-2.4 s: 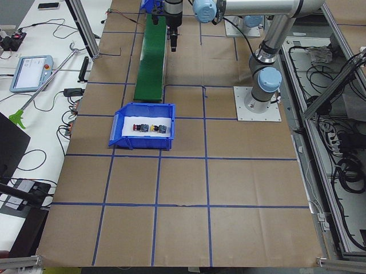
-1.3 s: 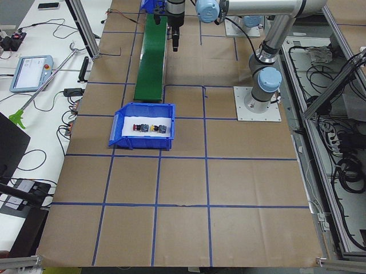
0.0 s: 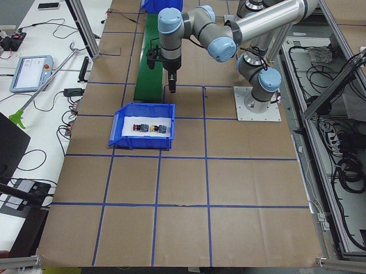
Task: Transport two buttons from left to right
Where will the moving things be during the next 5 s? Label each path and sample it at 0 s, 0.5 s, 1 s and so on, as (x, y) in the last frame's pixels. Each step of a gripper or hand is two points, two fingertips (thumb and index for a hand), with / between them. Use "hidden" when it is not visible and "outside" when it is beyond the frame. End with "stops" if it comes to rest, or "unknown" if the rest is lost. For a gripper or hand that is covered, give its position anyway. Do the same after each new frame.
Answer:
yellow push button: (158, 129) (158, 129) (158, 129) (158, 129) (158, 129) (158, 130) (157, 131) (154, 124) (151, 111) (149, 97) (149, 81)
black smartphone: (49, 6) (49, 6) (49, 6) (49, 6) (49, 6) (36, 8) (18, 10) hidden hidden hidden hidden
human hand: outside outside outside outside (31, 7)/(37, 9) (24, 8)/(29, 12) (14, 10)/(17, 17) outside outside outside outside
robot's left gripper: (173, 92)/(173, 78) (166, 107)/(166, 92) (156, 122)/(157, 107) (155, 130)/(157, 116) (159, 136)/(161, 122) (161, 139)/(162, 126) (160, 135)/(160, 129) (155, 130)/(156, 124) (155, 119)/(156, 113) (151, 99)/(152, 93) (153, 78)/(153, 73)

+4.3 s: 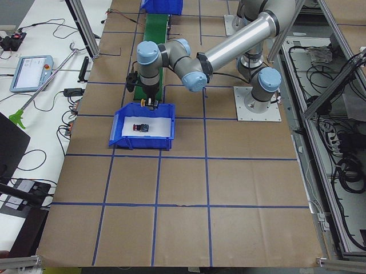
yellow push button: (149, 103) (149, 88) (149, 72) (150, 72) (151, 73) (151, 71) (151, 69) (152, 66) (152, 63) (152, 61) (152, 58)
robot's left gripper: (152, 110)/(153, 103) (152, 86)/(153, 80) (152, 77)/(152, 72) (153, 79)/(153, 74) (150, 78)/(151, 67) (148, 69)/(148, 58) (143, 79)/(144, 66) (142, 107)/(144, 93) (141, 121)/(144, 107) (139, 129)/(142, 115) (141, 135)/(143, 121)

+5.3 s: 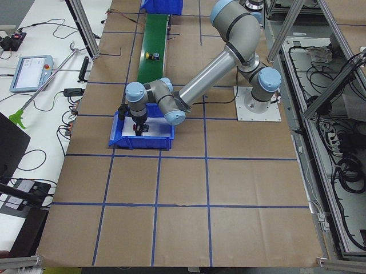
yellow push button: (152, 56) (153, 54) (153, 51) (153, 48) (154, 46) (154, 43) (154, 41) hidden hidden hidden (156, 32)
red push button: (141, 128) (141, 127) (141, 119) (141, 110) (143, 98) (146, 85) (148, 73) (149, 81) (150, 83) (150, 80) (150, 78)
black smartphone: hidden hidden hidden (25, 8) (33, 7) (42, 7) (51, 6) stops
human hand: outside outside outside (25, 4)/(19, 11) (20, 7)/(16, 14) (16, 11)/(12, 18) (11, 15)/(9, 21) outside outside outside outside
robot's left gripper: (141, 136)/(144, 122) (140, 133)/(142, 125) (139, 129)/(140, 123) (141, 116)/(142, 109) (143, 104)/(143, 97) (143, 82)/(144, 76) (149, 77)/(150, 71) (151, 86)/(152, 80) (149, 88)/(150, 81) (147, 82)/(148, 71) (160, 64)/(161, 52)
robot's right gripper: outside outside outside outside outside outside outside (164, 4)/outside (152, 10)/(156, 4) (149, 23)/(152, 16) (150, 30)/(153, 23)

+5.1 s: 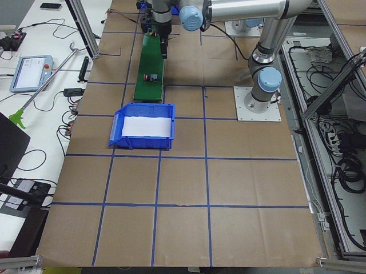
yellow push button: (156, 32) (155, 27) (154, 21) hidden hidden hidden hidden hidden hidden hidden hidden
red push button: (150, 78) (151, 75) (151, 73) (151, 71) (152, 68) (152, 66) (152, 63) (152, 61) (153, 59) (153, 56) (153, 54)
robot's left gripper: (165, 58)/(166, 46) (173, 52)/(174, 40) stops
robot's right gripper: (151, 31)/(154, 25) (154, 35)/(156, 28) (157, 31)/(158, 27) (151, 3)/outside outside outside outside (174, 2)/outside (174, 3)/outside outside outside

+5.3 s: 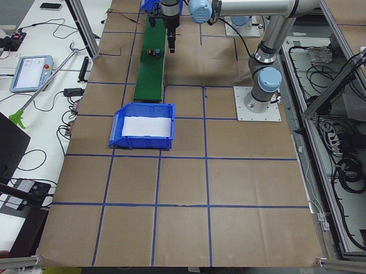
red push button: (153, 53) (154, 50) (154, 48) (155, 45) (155, 43) (155, 41) (155, 39) (155, 37) (155, 34) (156, 32) (156, 29)
robot's right gripper: outside outside outside outside outside outside (154, 1)/outside (154, 5)/outside (152, 10)/(155, 2) (156, 19)/(159, 12) (157, 24)/(159, 18)

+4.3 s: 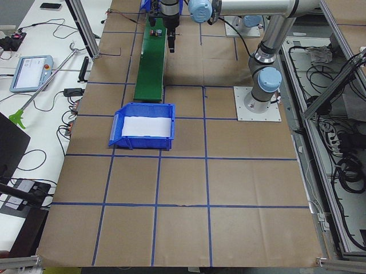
robot's right gripper: (154, 15)/(157, 8) (157, 22)/(160, 15) (156, 28)/(159, 22) (157, 32)/(159, 26) (158, 24)/(159, 21) outside outside outside (162, 0)/outside (162, 2)/outside outside

